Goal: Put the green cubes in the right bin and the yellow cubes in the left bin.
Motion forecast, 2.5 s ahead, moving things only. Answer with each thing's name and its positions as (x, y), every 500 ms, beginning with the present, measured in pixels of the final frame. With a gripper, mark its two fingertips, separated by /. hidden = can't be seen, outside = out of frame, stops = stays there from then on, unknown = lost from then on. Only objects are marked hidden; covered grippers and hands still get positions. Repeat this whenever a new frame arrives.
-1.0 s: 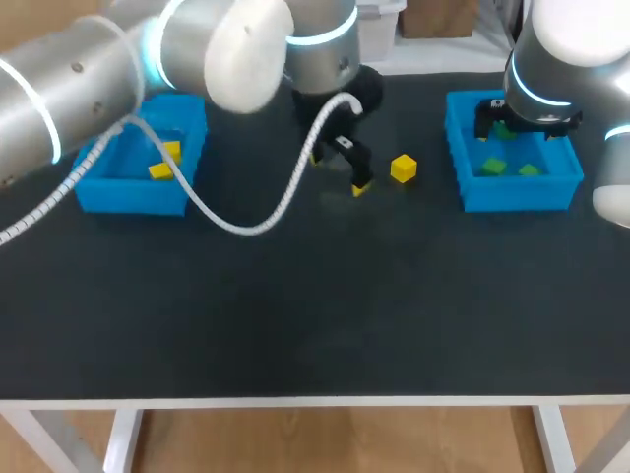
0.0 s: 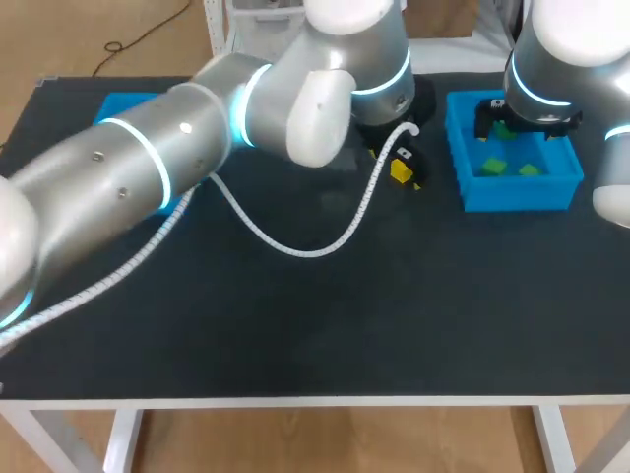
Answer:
yellow cube: (404, 169) (404, 169) (384, 156) (299, 159) (214, 162) (162, 164)
left gripper: (376, 161)/(416, 189) (391, 160)/(417, 178) (375, 147)/(394, 162) (283, 149)/(311, 159) (191, 152)/(228, 156) (136, 154)/(178, 155)

